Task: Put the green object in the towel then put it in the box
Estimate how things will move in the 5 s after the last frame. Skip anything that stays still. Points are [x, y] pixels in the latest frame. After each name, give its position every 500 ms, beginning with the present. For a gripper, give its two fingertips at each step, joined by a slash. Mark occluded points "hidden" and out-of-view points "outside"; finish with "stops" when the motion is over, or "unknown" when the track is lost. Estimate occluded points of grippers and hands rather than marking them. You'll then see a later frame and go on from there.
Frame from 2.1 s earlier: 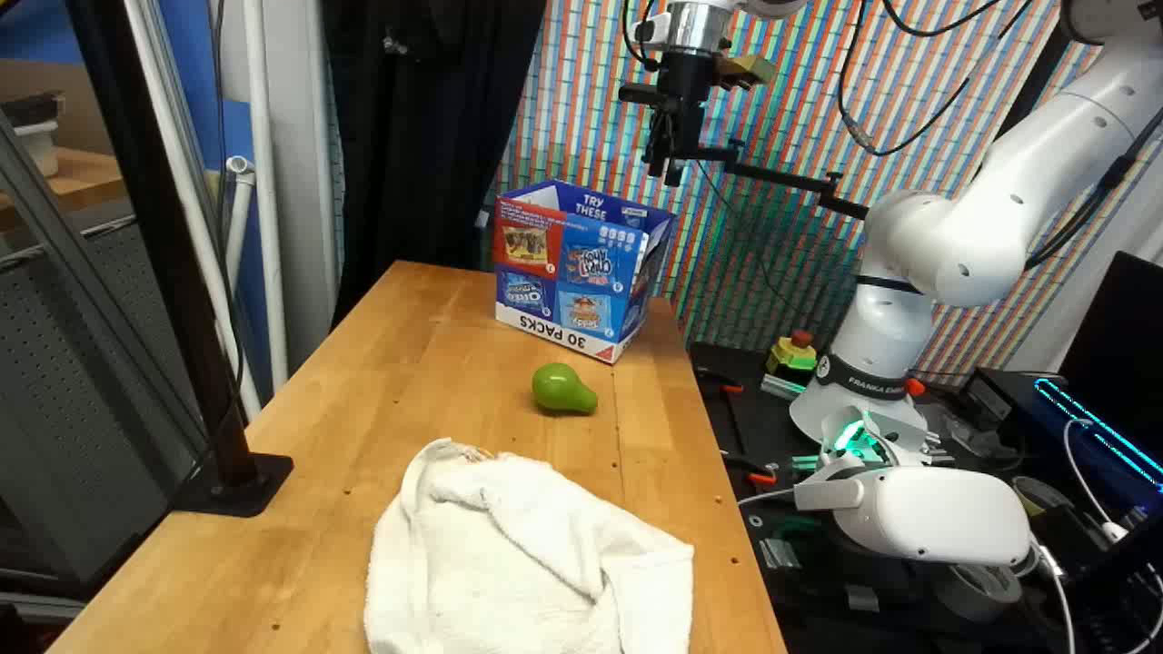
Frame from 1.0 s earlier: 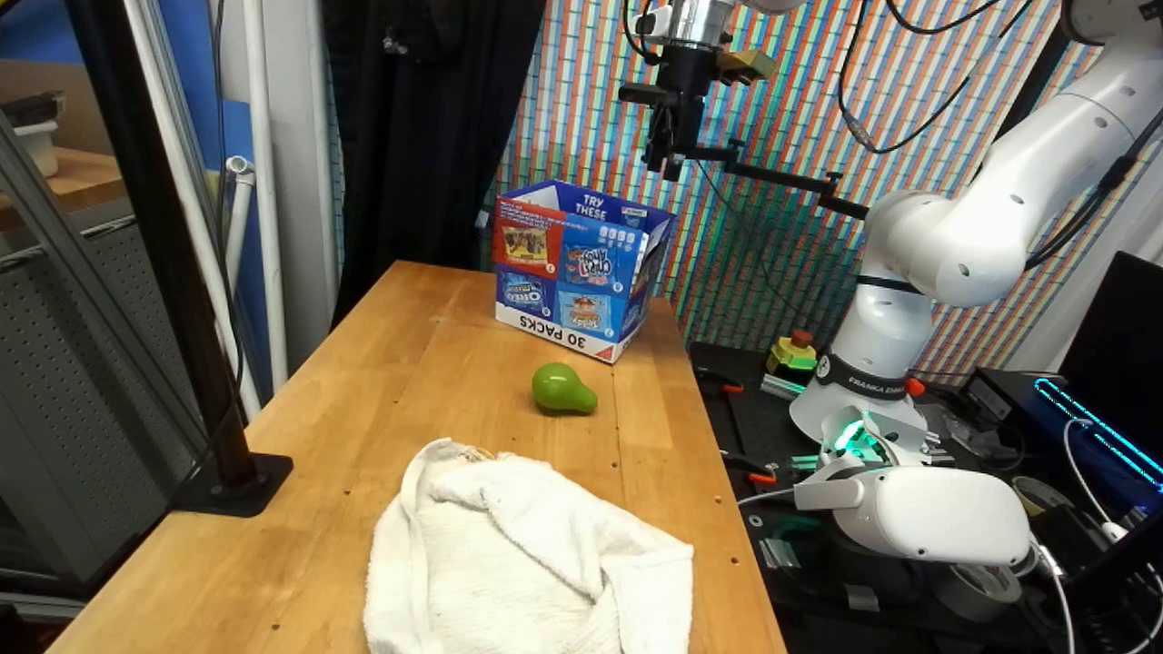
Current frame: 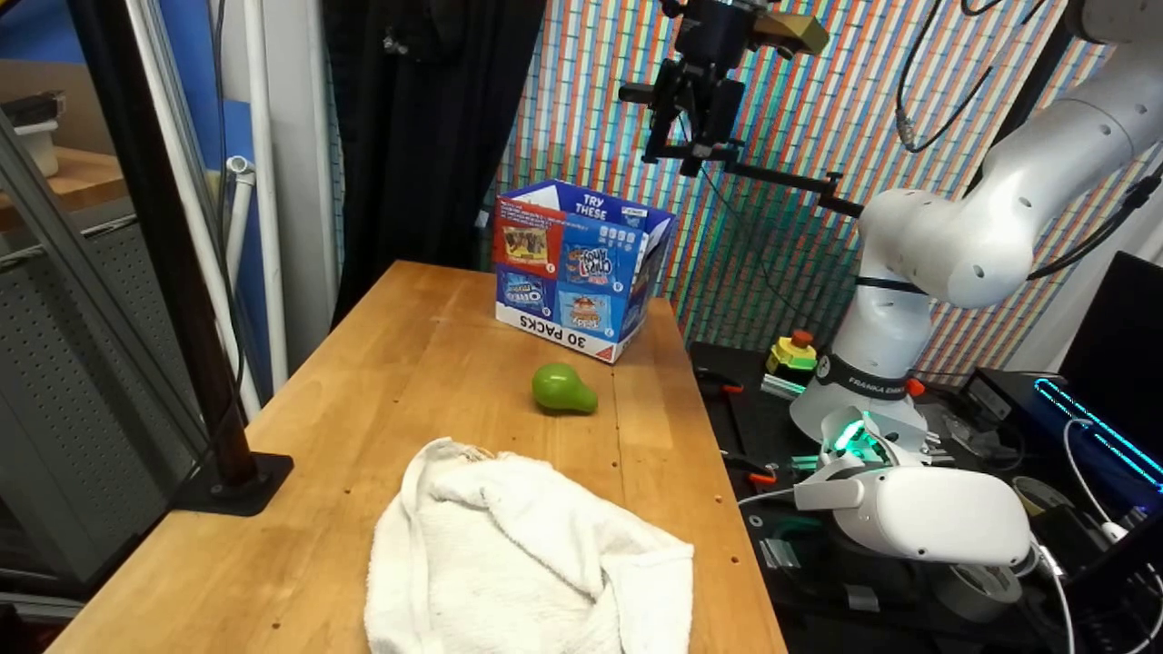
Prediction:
gripper: [653, 151]/[684, 174] [674, 160]/[722, 198] [646, 226]/[682, 265] [595, 263]/[618, 300] [568, 295]/[585, 332] [559, 319]/[573, 355] [563, 339]/[577, 376] [567, 351]/[581, 387] [567, 355]/[579, 392] [566, 368]/[579, 408] [552, 374]/[563, 414]

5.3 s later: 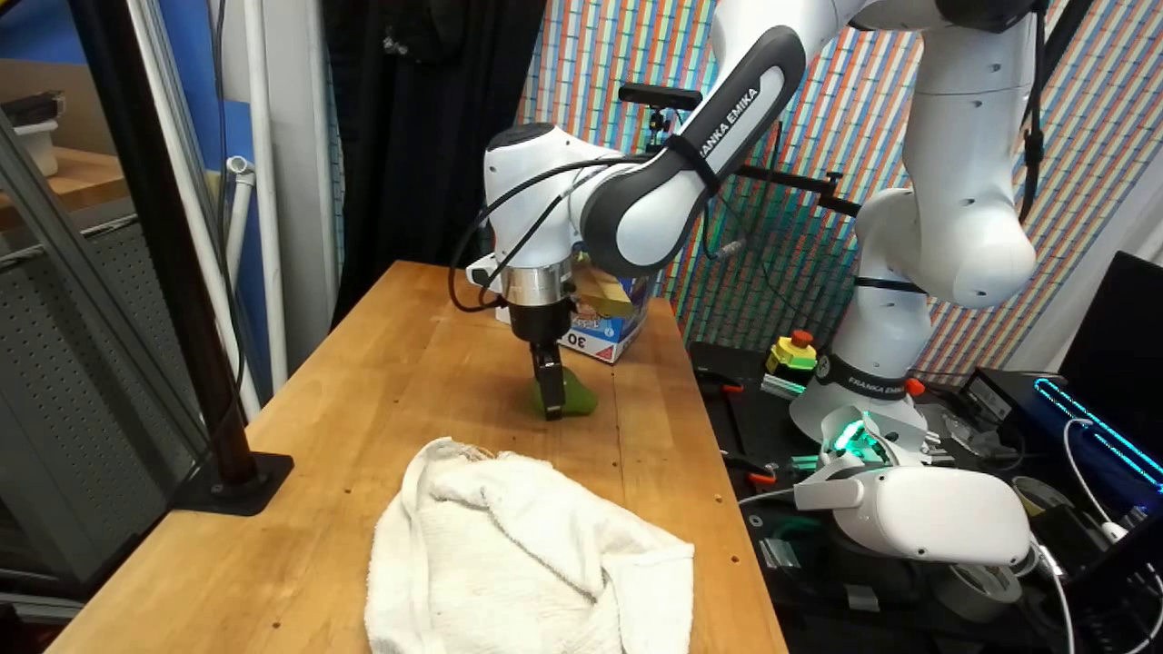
green pear: [563, 389] [563, 388] [558, 378] [548, 334] [567, 336] [583, 369] [590, 422] [577, 477] [557, 512] [538, 533] [500, 536]
gripper: [544, 378]/[554, 417] [543, 385]/[549, 414] [539, 368]/[545, 398] [522, 326]/[533, 358] [531, 328]/[556, 366] [544, 359]/[578, 401] [552, 424]/[604, 473] [530, 478]/[589, 526] [527, 516]/[587, 560] [509, 533]/[566, 577] [472, 540]/[528, 580]

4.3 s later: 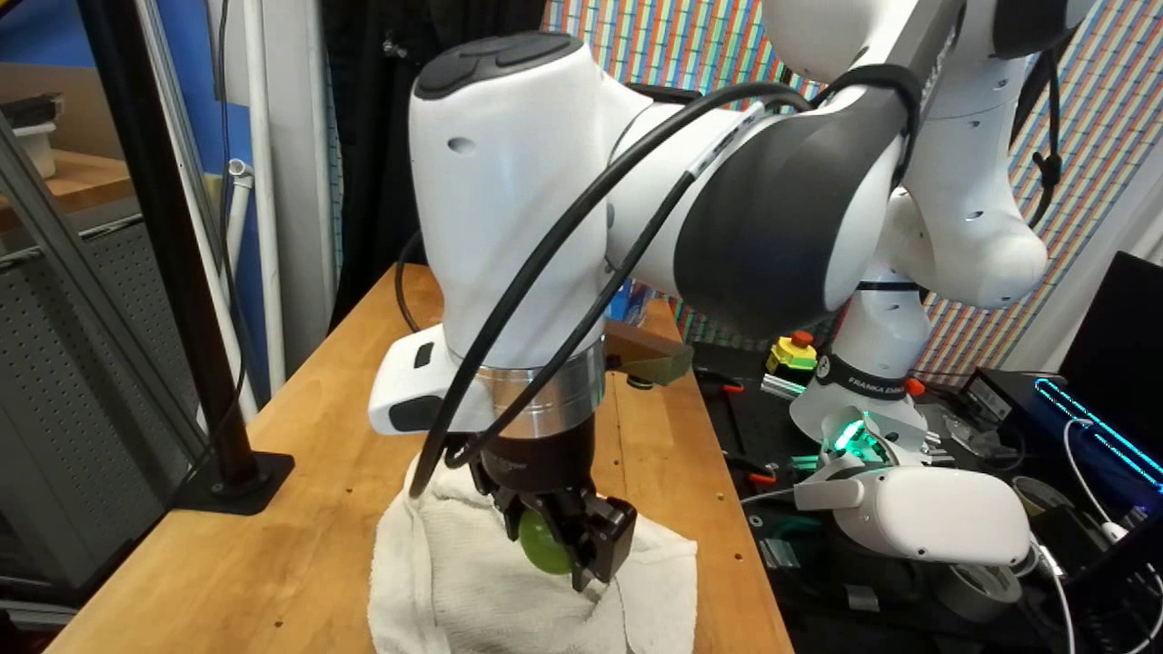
green pear: [551, 532] [512, 535] [474, 538] [464, 512] [476, 512] [526, 544] [541, 580] stops
gripper: [519, 531]/[578, 575] [486, 537]/[542, 579] [447, 542]/[504, 574] [436, 523]/[492, 544] [444, 524]/[504, 542] [493, 557]/[561, 569] [483, 541]/[576, 559] [399, 399]/[470, 429] [383, 380]/[442, 417] [410, 418]/[465, 451] [434, 449]/[471, 471]

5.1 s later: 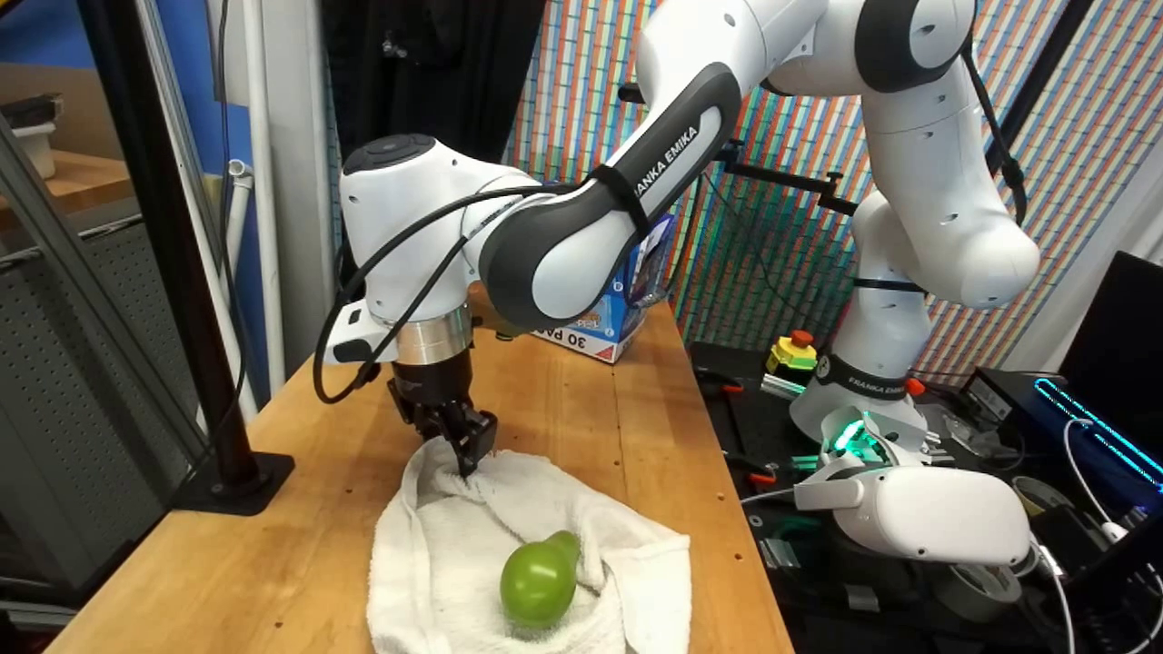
white towel: [521, 565] [513, 553] [544, 548] [578, 543] [602, 543] [599, 557] [596, 567] stops
gripper: [436, 450]/[468, 469] [444, 427]/[447, 429] [482, 365]/[485, 367] [592, 361]/[596, 364] [726, 386]/[731, 388] [691, 383]/[707, 390] [655, 381]/[717, 404] [644, 360]/[738, 387] [627, 390]/[715, 407] [585, 413]/[660, 434] [593, 439]/[663, 476]

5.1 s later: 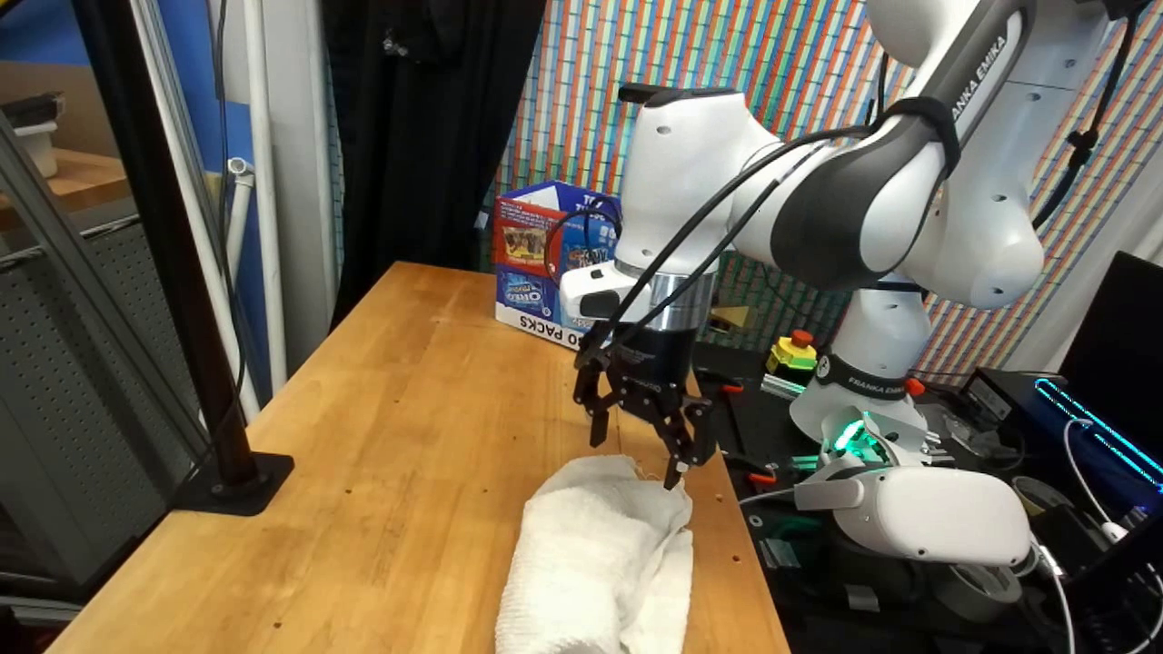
white towel: [596, 567] [596, 567] [593, 570] [584, 576] [584, 563] [611, 562] [625, 570] [658, 611] [627, 642] [573, 649] [541, 634]
gripper: [598, 444]/[667, 481] [609, 460]/[669, 503] [619, 482]/[663, 516] [632, 507]/[643, 515] [616, 474]/[623, 480] [661, 486]/[670, 493] [652, 484]/[661, 492] [701, 597]/[712, 606] outside outside outside

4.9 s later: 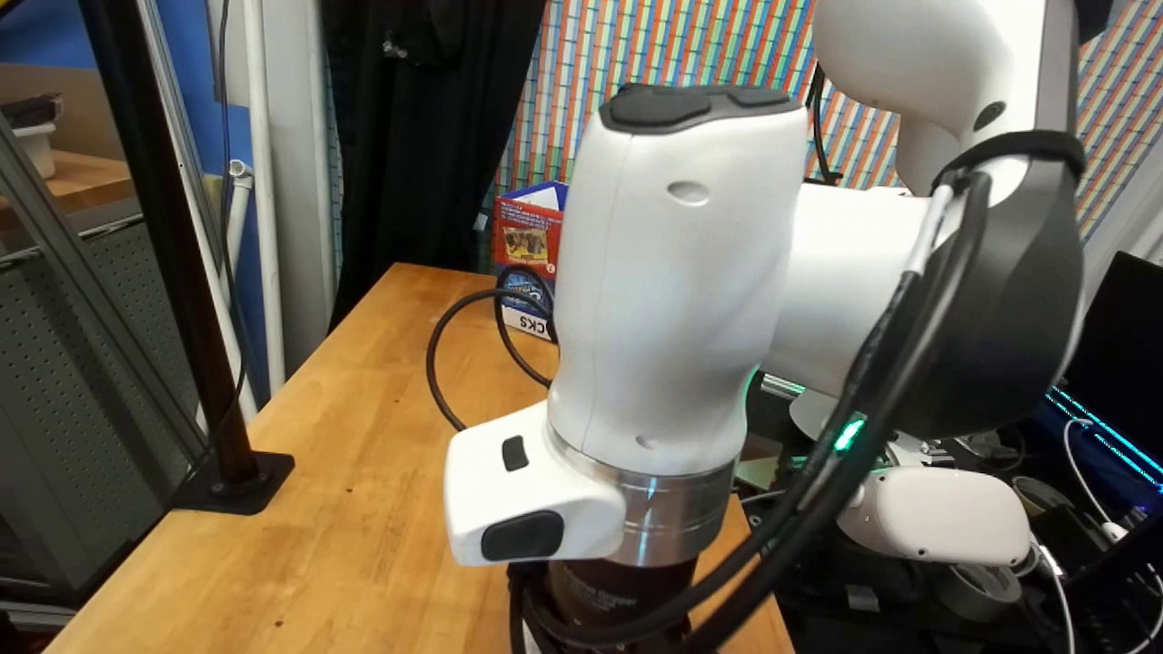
white towel: [545, 649] [531, 595] [517, 542] [507, 498] [506, 472] [505, 446] [504, 434] stops
gripper: outside outside [547, 608]/[554, 614] [465, 437]/[469, 442] [461, 392]/[467, 403] [480, 412]/[506, 452] [510, 385]/[548, 436] [540, 326]/[576, 374] [550, 304]/[588, 353] [542, 341]/[581, 390] [498, 361]/[535, 412]

